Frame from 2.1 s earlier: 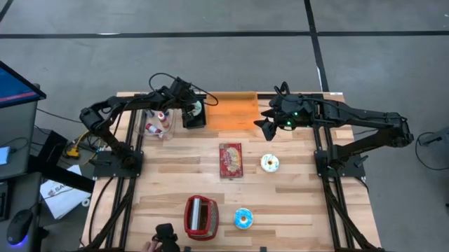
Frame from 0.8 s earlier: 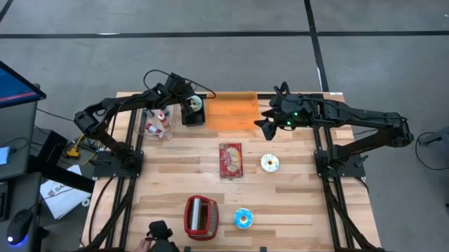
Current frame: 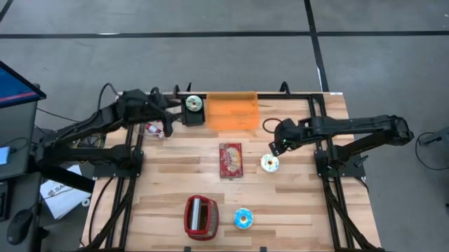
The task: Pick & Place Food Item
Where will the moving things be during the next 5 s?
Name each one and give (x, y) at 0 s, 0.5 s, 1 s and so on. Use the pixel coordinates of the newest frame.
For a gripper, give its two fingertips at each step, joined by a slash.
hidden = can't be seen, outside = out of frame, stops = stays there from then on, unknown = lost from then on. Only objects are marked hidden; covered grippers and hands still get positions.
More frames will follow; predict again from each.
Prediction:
white frosted donut: (269, 162) (269, 162) (269, 162) (269, 162) (270, 162) (260, 157) (245, 132) (226, 111) (200, 107) (194, 107) (193, 107)
robot's left gripper: (182, 104)/(185, 111) (187, 112)/(190, 121) (187, 112)/(190, 120) (187, 112)/(191, 121) (187, 113)/(191, 121) (187, 113)/(190, 121) (181, 109)/(186, 117) (165, 108)/(171, 114) stops
robot's right gripper: (276, 146)/(286, 142) (268, 147)/(277, 144) (267, 158)/(276, 154) (270, 163)/(280, 159) (269, 162)/(278, 159) (261, 159)/(265, 157) (244, 135)/(248, 133) (227, 106)/(230, 103) (200, 105)/(203, 102) (194, 106)/(196, 102) (195, 108)/(197, 104)

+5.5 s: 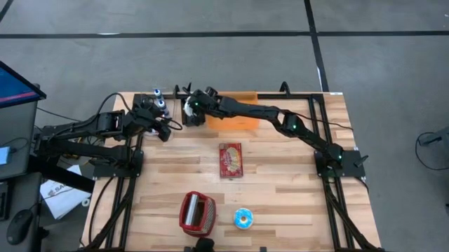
robot's left gripper: (165, 112)/(171, 118) (166, 114)/(172, 119) (167, 114)/(173, 120) (167, 113)/(173, 119) (167, 115)/(173, 121) (177, 135)/(178, 143) (179, 136)/(180, 144) (178, 147)/(177, 155) (177, 154)/(175, 163) (173, 151)/(171, 161) (173, 151)/(171, 160)
robot's right gripper: (195, 105)/(197, 102) (193, 108)/(195, 105) (195, 108)/(198, 104) (194, 109)/(199, 103) (196, 107)/(200, 102) (225, 129)/(228, 123) (233, 157)/(235, 149) (234, 189)/(240, 180) (252, 214)/(263, 210) (244, 214)/(253, 209) (248, 222)/(257, 217)

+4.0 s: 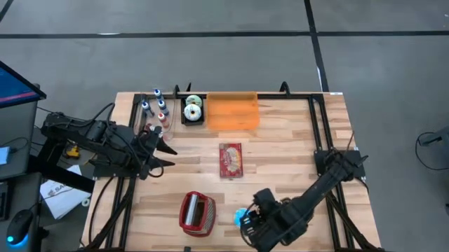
blue frosted donut: (243, 218) (243, 218) (243, 218) (242, 213) (240, 193) (238, 174) (233, 151) (225, 124) (219, 108) (218, 106) (216, 105)
robot's left gripper: (177, 154)/(175, 163) (173, 151)/(171, 161) (173, 151)/(171, 160) (173, 151)/(171, 160) (173, 151)/(171, 160) (174, 147)/(173, 156) (193, 134)/(194, 143) (200, 108)/(203, 115) (212, 110)/(214, 115) (212, 107)/(213, 109) (212, 107)/(212, 108)
robot's right gripper: (252, 214)/(263, 210) (244, 214)/(253, 209) (248, 222)/(257, 217) (244, 220)/(253, 215) (245, 215)/(252, 212) (241, 195)/(246, 193) (236, 139)/(241, 136) (222, 110)/(226, 108) (220, 108)/(225, 106) stops

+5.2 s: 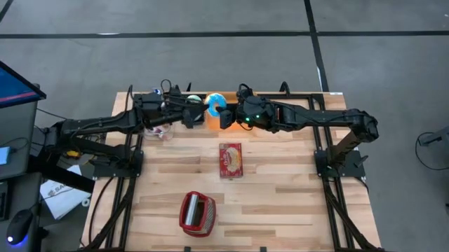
blue frosted donut: (215, 104) (196, 105) (189, 115) (191, 114) (193, 116) (192, 117) (193, 117) (193, 117) (193, 114) (193, 110) (192, 114)
robot's left gripper: (209, 104)/(209, 105) (192, 105)/(193, 106) (182, 116)/(184, 119) (189, 109)/(190, 111) (192, 112)/(193, 114) (188, 98)/(191, 104) (189, 111)/(190, 119) (191, 130)/(191, 136) (194, 126)/(194, 126) (193, 104)/(193, 104) (192, 105)/(192, 106)
robot's right gripper: (216, 109)/(222, 106) (215, 117)/(222, 114) (221, 133)/(228, 130) (221, 138)/(228, 136) (225, 142)/(232, 140) (225, 145)/(232, 143) (226, 145)/(232, 143) (226, 145)/(233, 143) stops

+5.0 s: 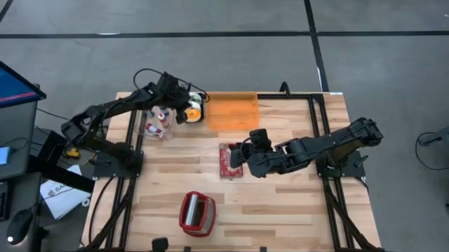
blue frosted donut: (192, 114) (192, 114) (192, 111) (192, 104) stops
robot's left gripper: (192, 105)/(192, 106) (192, 127)/(192, 130) (194, 121)/(194, 124) (193, 103)/(194, 107) (193, 102)/(194, 105) (192, 102)/(193, 106) (191, 99)/(193, 108) (190, 102)/(192, 111) (189, 101)/(190, 106) (191, 102)/(192, 108) (192, 101)/(193, 109)
robot's right gripper: (230, 146)/(236, 144) (231, 144)/(237, 142) (231, 145)/(238, 143) (233, 145)/(240, 144) (233, 145)/(240, 144) (234, 146)/(241, 145) (236, 149)/(243, 148) stops

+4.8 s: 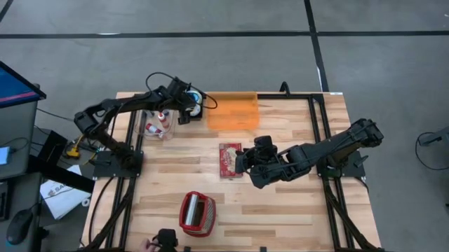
robot's right gripper: (237, 151)/(243, 150) (237, 152)/(243, 151) (237, 152)/(243, 151) (238, 156)/(244, 154) (239, 158)/(246, 156) (239, 158)/(245, 157) (239, 158)/(245, 157) (239, 158)/(246, 156) (239, 158)/(246, 156) (240, 161)/(247, 159) (240, 163)/(247, 161)

